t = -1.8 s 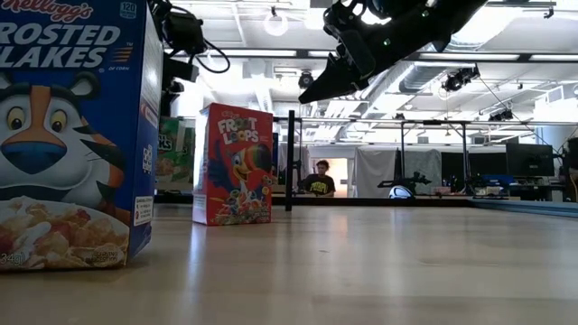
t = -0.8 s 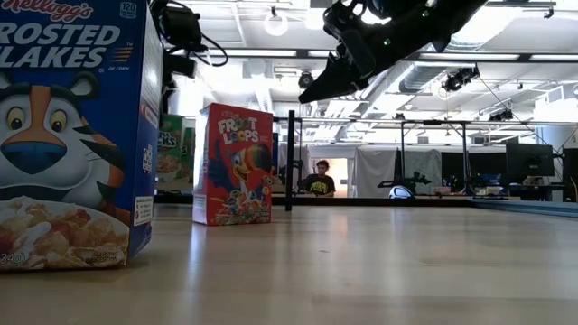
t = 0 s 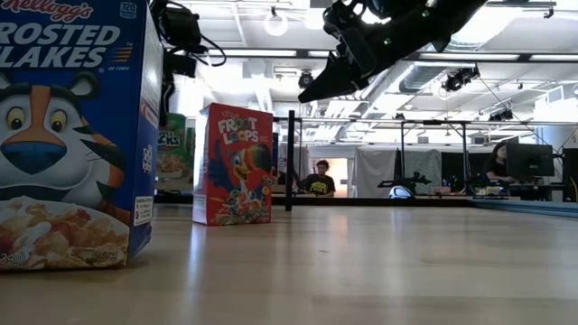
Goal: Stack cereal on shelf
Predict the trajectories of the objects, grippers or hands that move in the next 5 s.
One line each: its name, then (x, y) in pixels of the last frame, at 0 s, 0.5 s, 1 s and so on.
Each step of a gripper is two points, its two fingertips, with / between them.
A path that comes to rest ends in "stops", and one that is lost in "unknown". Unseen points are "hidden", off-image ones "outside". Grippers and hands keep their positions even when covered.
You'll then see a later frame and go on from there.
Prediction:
robot's left gripper: (167, 122)/(164, 122) (167, 122)/(166, 122) (161, 126)/(157, 126) (159, 126)/(153, 128) (159, 100)/(155, 102) (149, 143)/(150, 144) (160, 151)/(160, 151) (161, 154)/(161, 154) (189, 110)/(189, 109) (200, 90)/(199, 76) (214, 108)/(220, 88)
robot's right gripper: (298, 99)/(298, 99) (298, 99)/(298, 99) (298, 99)/(298, 99) (297, 98)/(297, 98) (297, 97)/(297, 98) (298, 98)/(298, 99) (297, 98)/(297, 98) (297, 97)/(297, 98) (285, 74)/(284, 77) (281, 73)/(280, 83) (287, 86)/(286, 94)

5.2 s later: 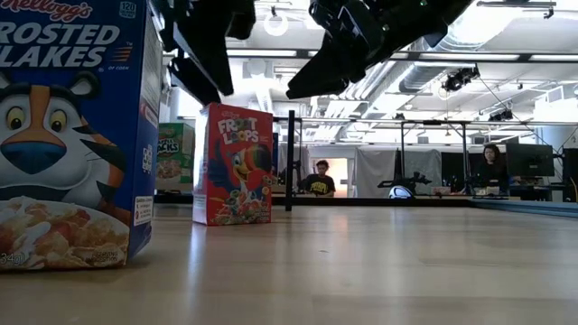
red Froot Loops cereal box: (233, 164) (231, 165) (230, 165) (229, 165) (228, 165) (228, 165) (223, 165) stops
robot's left gripper: (221, 113)/(229, 95) (215, 117)/(223, 104) (220, 102)/(225, 82) (216, 102)/(218, 73) (213, 124)/(224, 107) (217, 145)/(220, 137) (216, 114)/(209, 107) (220, 117)/(216, 102) (220, 110)/(219, 92) (221, 111)/(217, 89) (225, 137)/(218, 123)

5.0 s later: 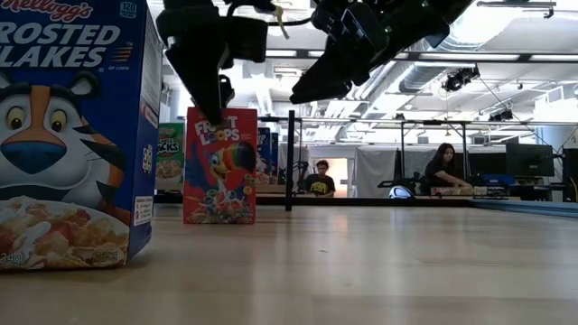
red Froot Loops cereal box: (220, 165) (220, 165) (209, 141) (207, 146) (208, 149) stops
robot's left gripper: (225, 137)/(218, 123) (225, 139)/(217, 131) (211, 109)/(203, 103) (205, 117)/(200, 117) (203, 124)/(198, 126) (208, 122)/(201, 125) (202, 110)/(196, 116) (214, 119)/(213, 119) (223, 144)/(223, 144) (228, 121)/(228, 121) (225, 144)/(225, 144)
robot's right gripper: (293, 92)/(290, 101) (293, 92)/(290, 101) (294, 93)/(291, 102) (293, 92)/(290, 101) (293, 92)/(290, 101) (293, 92)/(290, 101) (293, 92)/(290, 101) (294, 103)/(294, 105) (294, 104)/(294, 104) (292, 101)/(292, 101) (288, 95)/(288, 95)

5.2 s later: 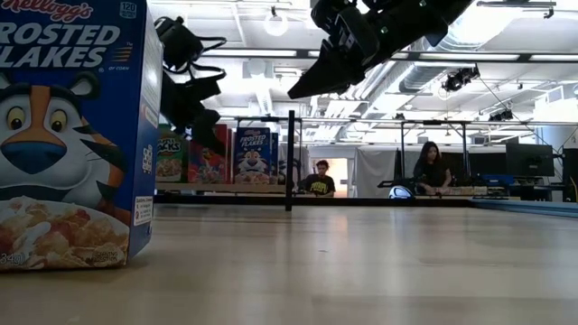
blue Frosted Flakes cereal box: (65, 132) (65, 132) (65, 132) (66, 132) (72, 130) (77, 133) (74, 132) (75, 132) (74, 132) (74, 132) (69, 127)
robot's left gripper: (222, 146)/(222, 146) (224, 127)/(224, 127) (200, 120)/(200, 120) (195, 124)/(195, 124) stops
robot's right gripper: (288, 95)/(288, 95) (286, 90)/(286, 90) (260, 39)/(257, 58) outside/(171, 39) (116, 24)/(145, 80) (120, 1)/(137, 69) (102, 14)/(116, 61) outside/(145, 13) outside/(141, 37) (96, 20)/(128, 79) (90, 33)/(112, 71)

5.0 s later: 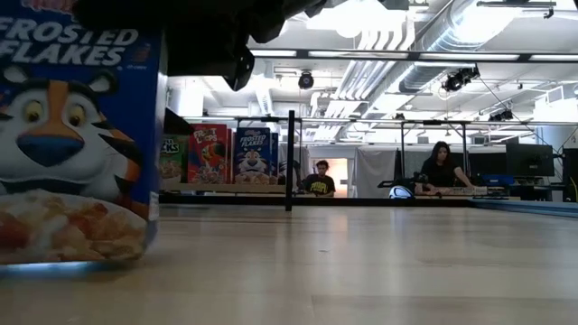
blue Frosted Flakes cereal box: (69, 127) (101, 22) (231, 82) (239, 129) (245, 149) (249, 151) stops
robot's left gripper: (194, 128)/(194, 128) (190, 119)/(190, 119) (177, 142)/(177, 142) (173, 146)/(173, 146) (173, 145)/(173, 145) (173, 144)/(173, 144) (177, 137)/(177, 137) (216, 117)/(216, 117) (258, 141)/(258, 141) (266, 148)/(266, 148) (260, 154)/(260, 154)
robot's right gripper: (90, 33)/(112, 71) outside (237, 49)/(239, 56) (244, 108)/(246, 111) (244, 121)/(248, 122) (246, 123)/(250, 123) (242, 118)/(249, 117) (254, 78)/(256, 76) (276, 84)/(276, 84) (311, 74)/(311, 74) (313, 75)/(313, 75)

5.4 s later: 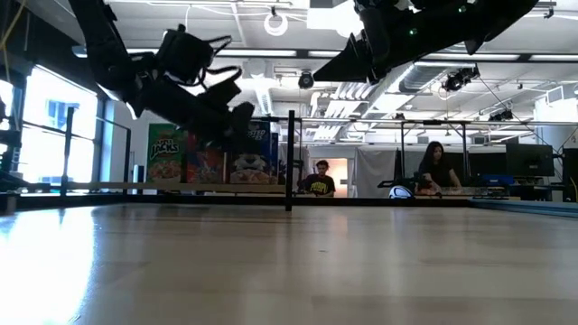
robot's left gripper: (262, 149)/(262, 149) (246, 101)/(246, 101) (190, 77)/(190, 77) (176, 72)/(176, 72) (154, 74)/(154, 74) (155, 84)/(155, 84) stops
robot's right gripper: (313, 77)/(313, 77) (344, 98)/(344, 98) (407, 105)/(407, 105) (426, 109)/(426, 109) (439, 93)/(439, 93) stops

